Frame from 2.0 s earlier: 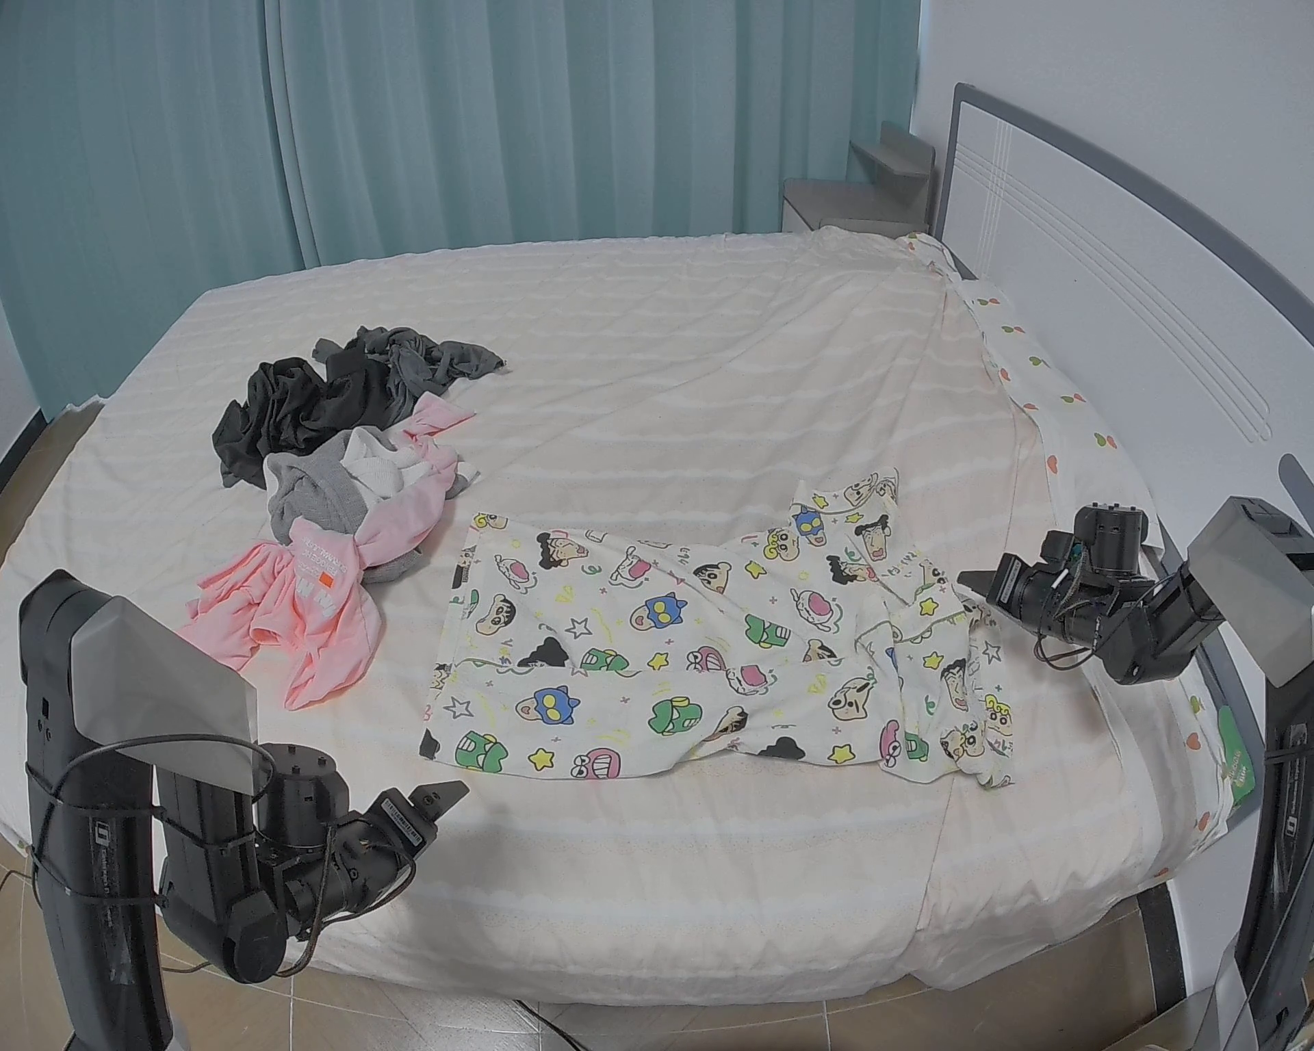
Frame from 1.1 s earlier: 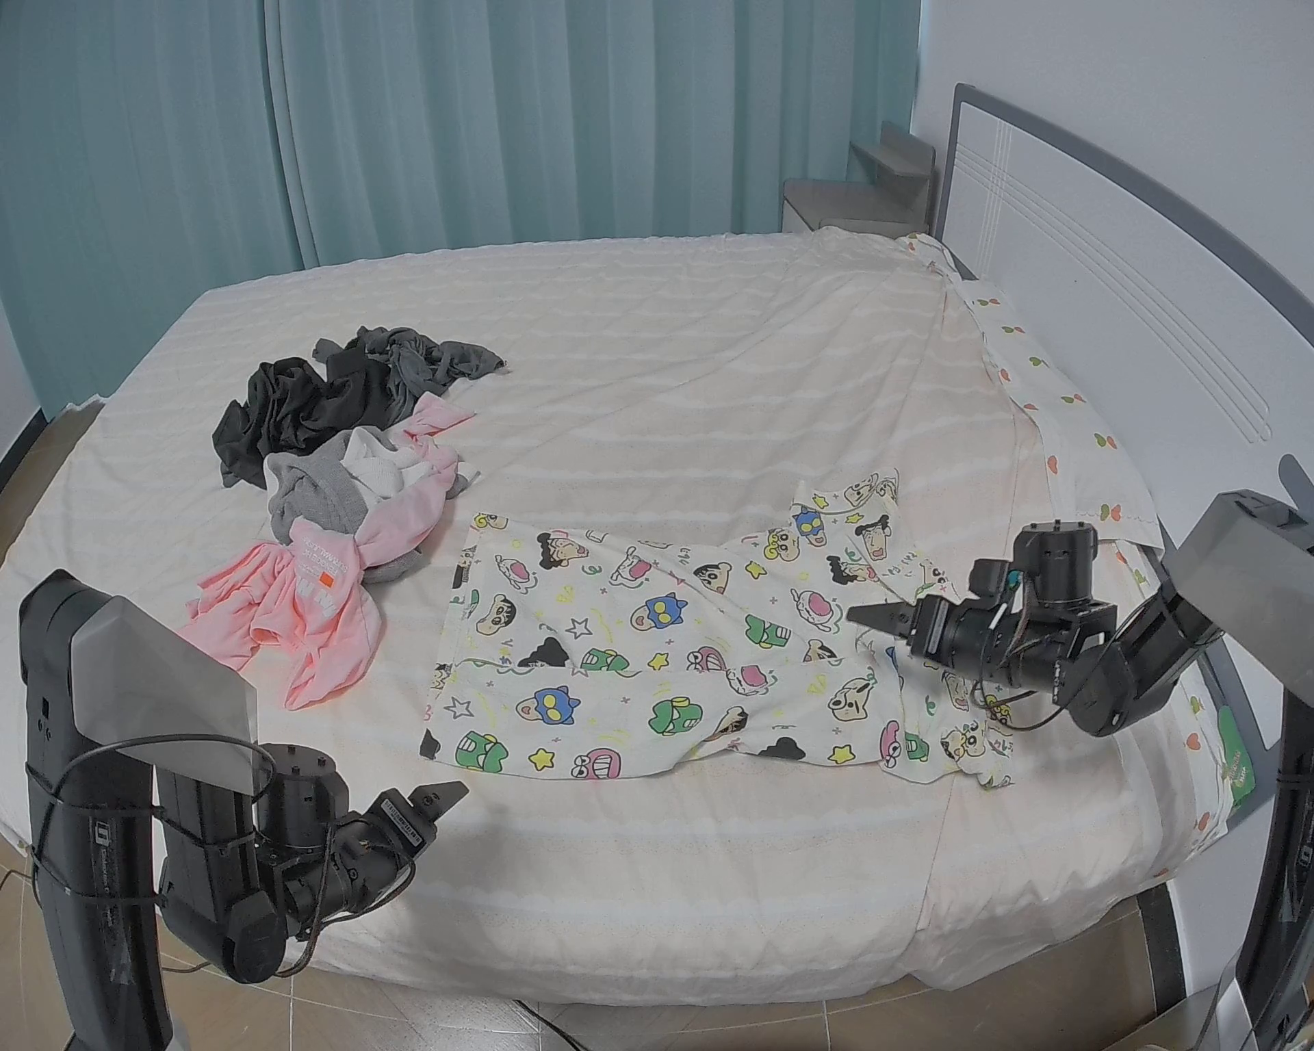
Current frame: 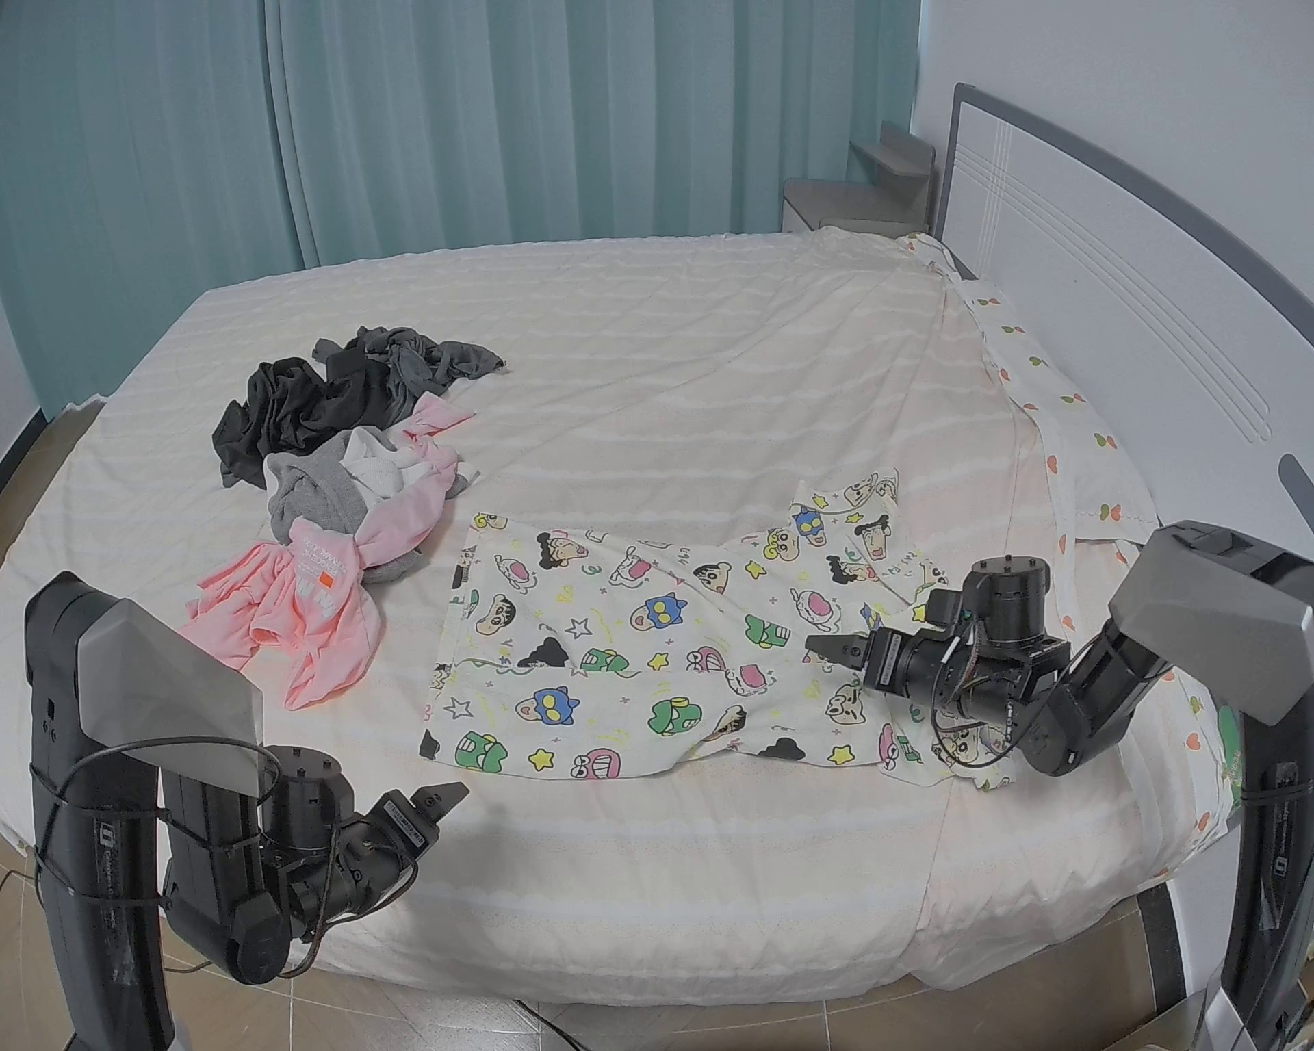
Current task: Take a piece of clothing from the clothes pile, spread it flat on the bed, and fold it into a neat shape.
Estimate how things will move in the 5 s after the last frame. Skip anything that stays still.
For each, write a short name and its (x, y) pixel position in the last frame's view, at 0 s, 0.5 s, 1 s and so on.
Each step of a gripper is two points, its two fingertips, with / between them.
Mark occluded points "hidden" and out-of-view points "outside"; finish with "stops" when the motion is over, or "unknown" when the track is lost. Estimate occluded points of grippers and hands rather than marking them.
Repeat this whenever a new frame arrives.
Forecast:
robot's right gripper: (812, 628)/(877, 647) (867, 658)/(949, 661) (861, 672)/(945, 660) (867, 669)/(949, 657) (906, 652)/(990, 641) (906, 665)/(987, 655) (919, 636)/(1000, 629) (908, 611)/(985, 594) (894, 612)/(966, 595) (892, 618)/(953, 604) (930, 610)/(933, 609)

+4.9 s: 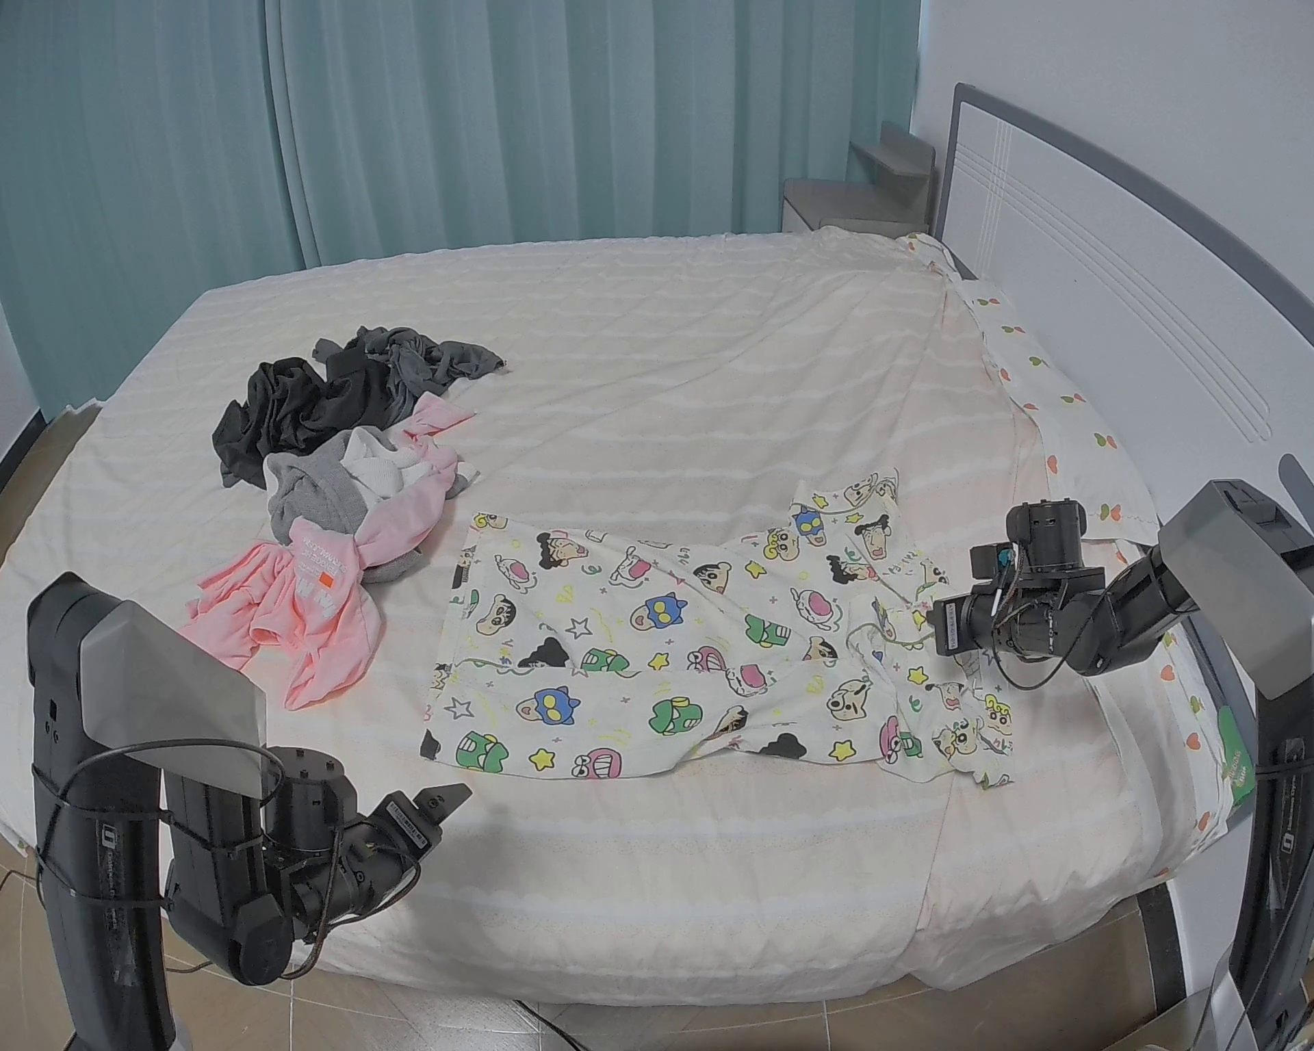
robot's right gripper: (929, 607)/(932, 606) (936, 625)/(939, 624) (946, 662)/(949, 661) (947, 723)/(950, 722) (919, 773)/(968, 743) (925, 710)/(984, 680) (903, 635)/(962, 618) (884, 653)/(942, 636) (913, 642)/(915, 641) (908, 646)/(911, 645) (889, 708)/(899, 703)

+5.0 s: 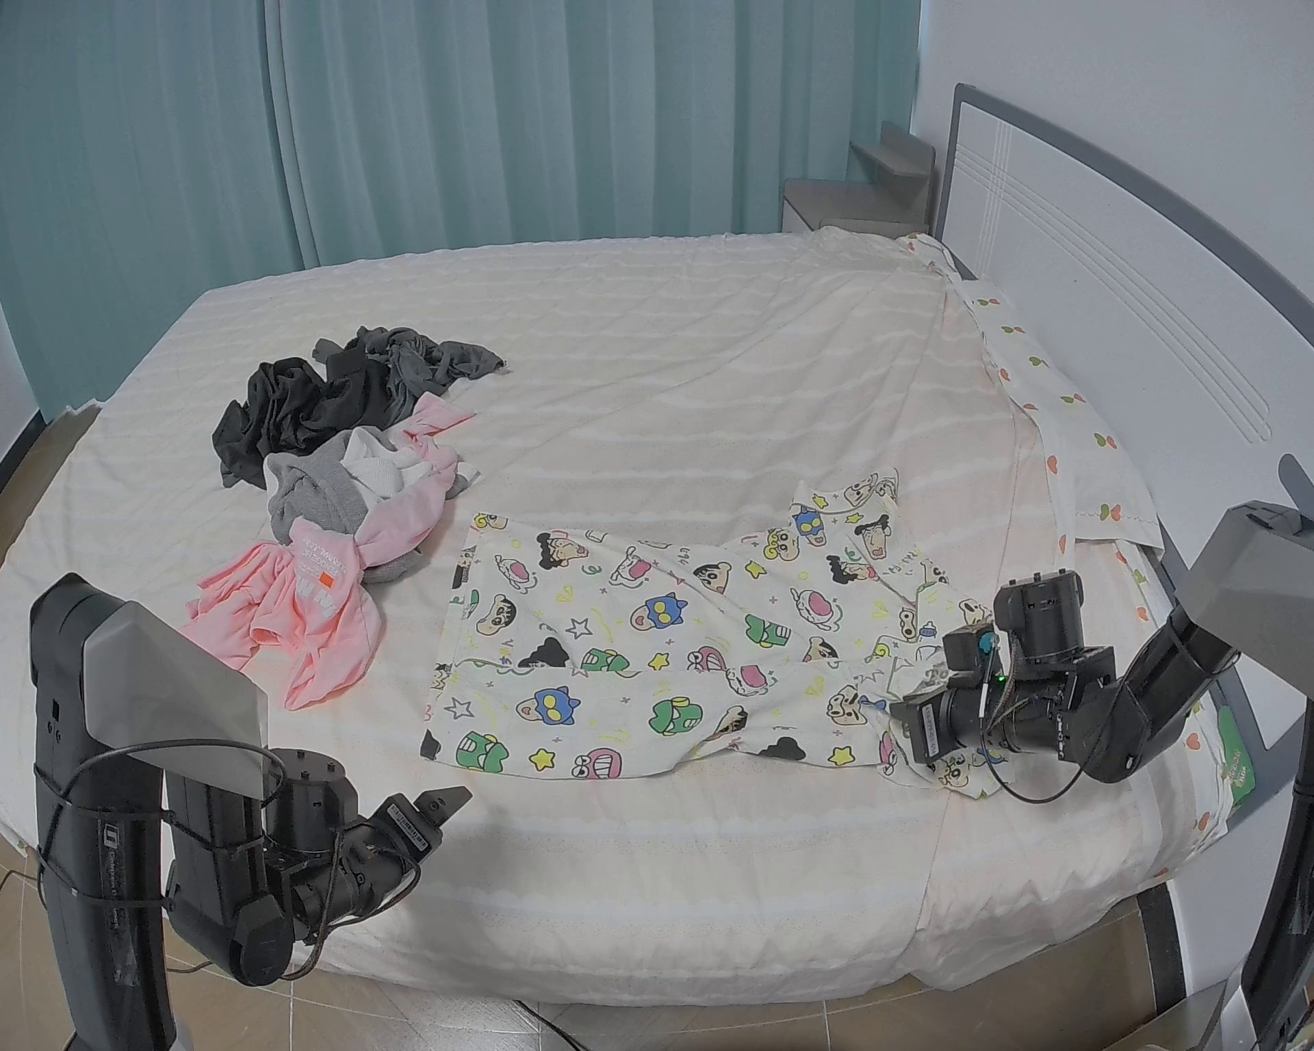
robot's right gripper: (889, 708)/(899, 703) (838, 782)/(915, 740) (791, 723)/(872, 687) (750, 702)/(841, 679) (776, 751)/(869, 733) (821, 697)/(910, 698) (836, 643)/(896, 711) (869, 618)/(911, 702) (895, 665)/(901, 677) (908, 690)/(910, 693) (912, 709)/(914, 712)

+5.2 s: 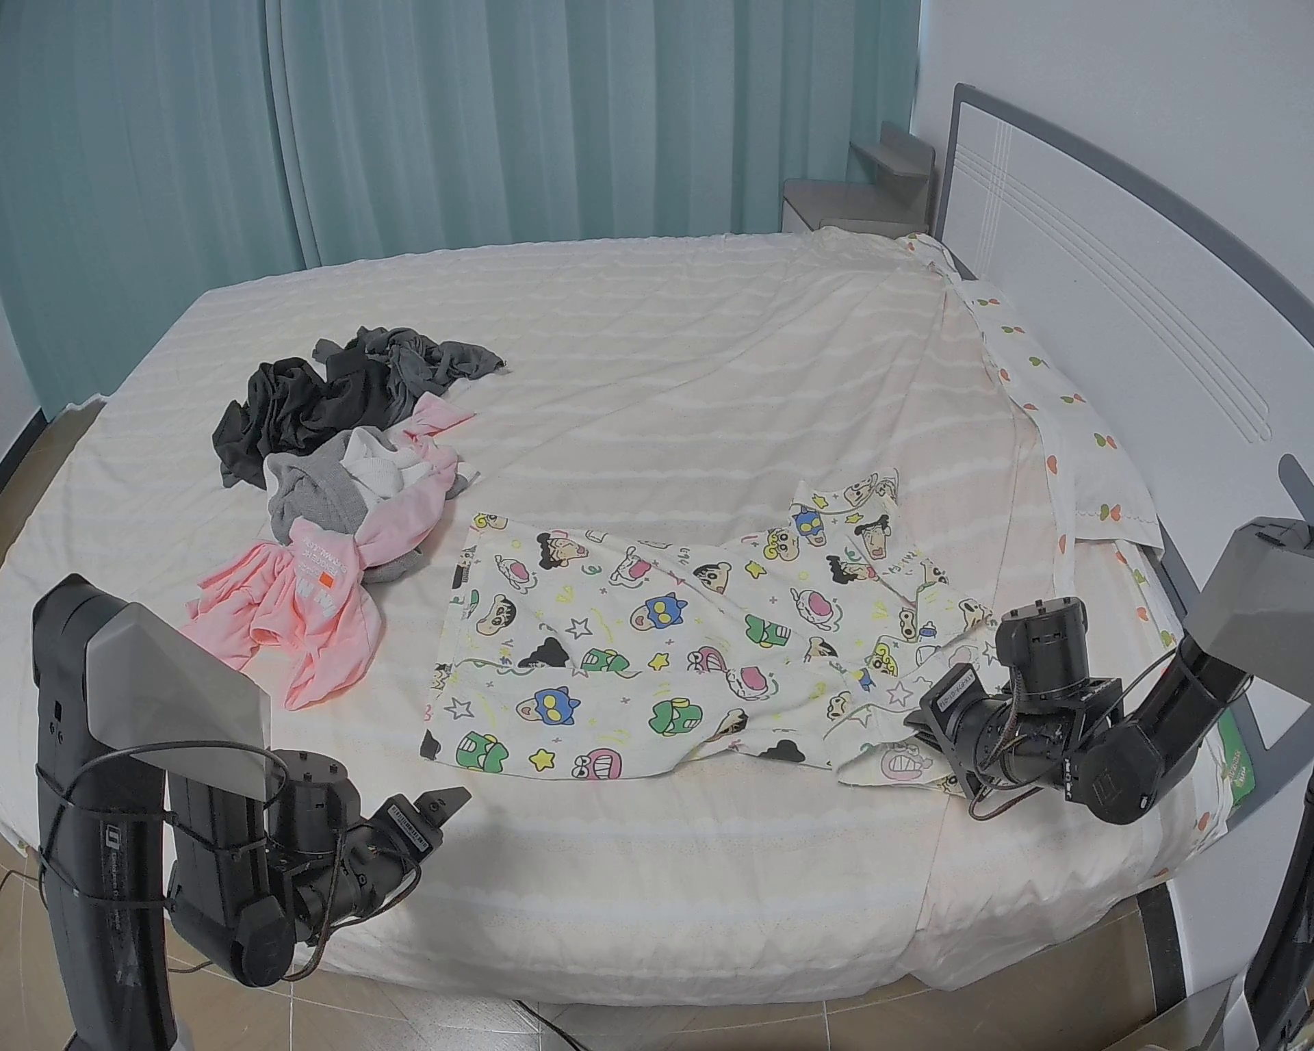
white cartoon-print shirt: (719, 651) (719, 651) (719, 651) (719, 651) (719, 651) (719, 651) (719, 651) (721, 685) (723, 720) (725, 745) (725, 755)
robot's left gripper: (408, 851)/(462, 795) (408, 851)/(462, 794) (408, 851)/(462, 794) (408, 851)/(462, 794) (407, 851)/(462, 795) (385, 821)/(439, 759) (384, 794)/(440, 730) (387, 794)/(444, 730) (389, 789)/(445, 725) stops
robot's right gripper: (904, 708)/(912, 723) (910, 671)/(947, 756) (891, 609)/(922, 701) (876, 638)/(911, 714) (879, 658)/(916, 732) (935, 584)/(963, 672) (946, 575)/(970, 665) (938, 589)/(967, 676) (933, 599)/(964, 683) (930, 604)/(963, 686) (928, 608)/(961, 691)

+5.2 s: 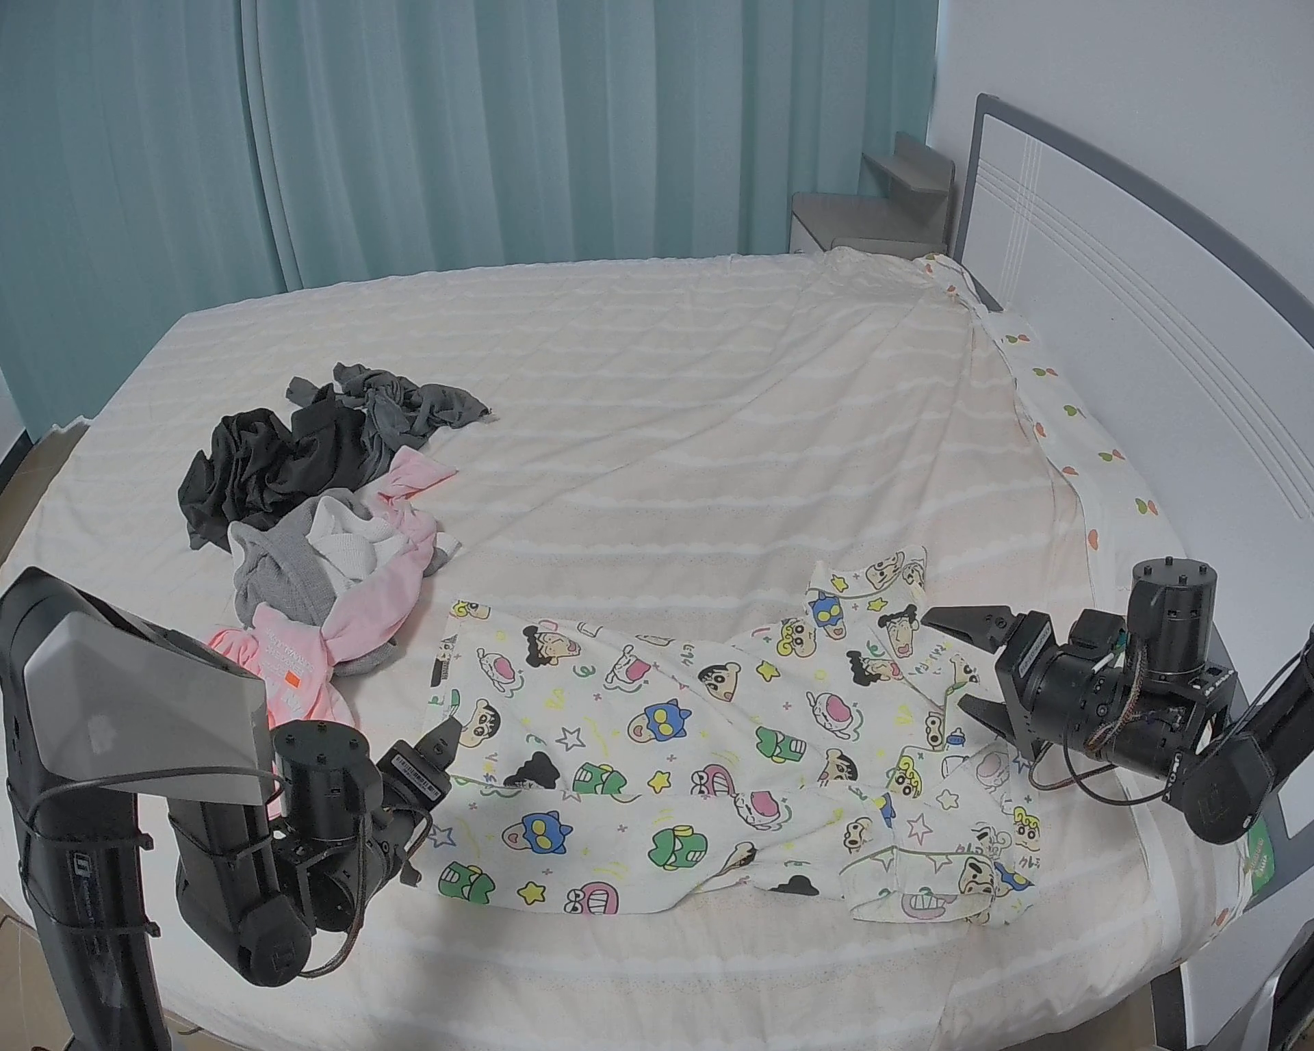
robot's left gripper: (390, 786)/(449, 724) (371, 727)/(451, 697) (394, 648)/(468, 619) (408, 635)/(479, 612) (440, 652)/(510, 630) (473, 650)/(506, 637) (476, 632)/(480, 630) (464, 615)/(468, 614) (471, 615)/(475, 613) (464, 607)/(468, 605) (455, 591)/(459, 589)
robot's right gripper: (927, 609)/(960, 691) (924, 612)/(957, 694) (909, 625)/(947, 702) (916, 670)/(961, 731) (920, 673)/(966, 735) (947, 638)/(1000, 686) (934, 578)/(998, 611) (885, 578)/(951, 595) (872, 584)/(906, 591) (907, 554)/(910, 554) (930, 516)/(933, 517)

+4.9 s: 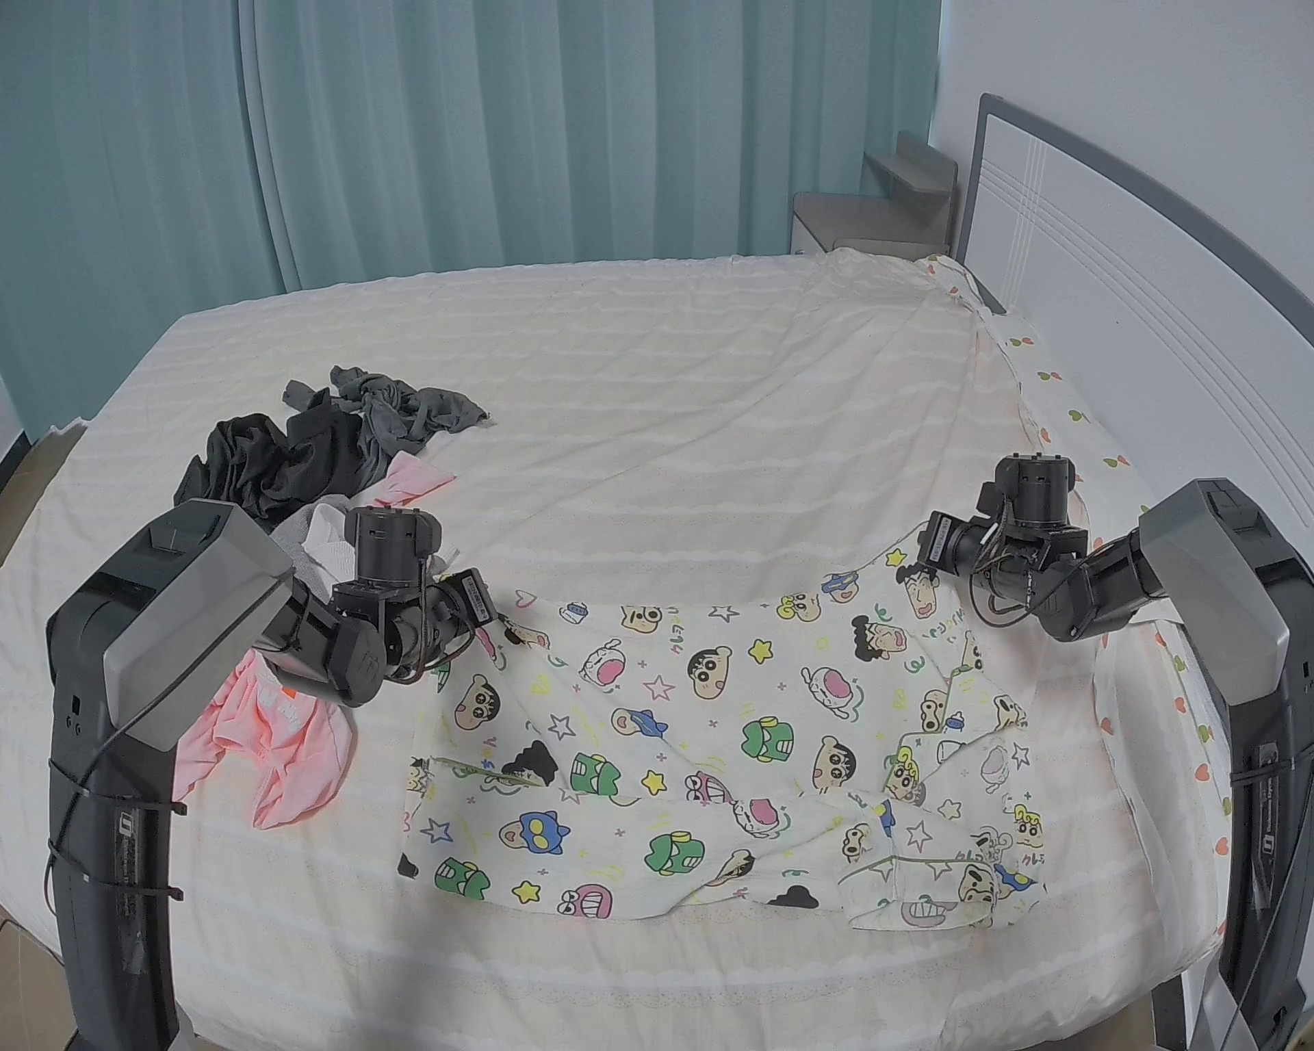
white cartoon-print shirt: (727, 747) (729, 735) (729, 757) (729, 779) (729, 797) stops
robot's left gripper: (457, 595)/(461, 594) (455, 591)/(459, 589) (454, 602)/(458, 600) (453, 642)/(457, 640) (451, 708)/(456, 707) (453, 752)/(458, 751) (443, 785)/(463, 781) (399, 771)/(483, 755) (358, 758)/(434, 733) (384, 822)/(447, 765) (387, 791)/(429, 702)
robot's right gripper: (925, 523)/(928, 524) (940, 523)/(943, 524) (956, 544)/(959, 545) (964, 614)/(966, 614) (960, 706)/(962, 706) (959, 748)/(961, 748) (961, 762)/(965, 761) (960, 753)/(1019, 751) (1008, 708)/(1064, 716) (1046, 629)/(1077, 686) (997, 674)/(1018, 740)

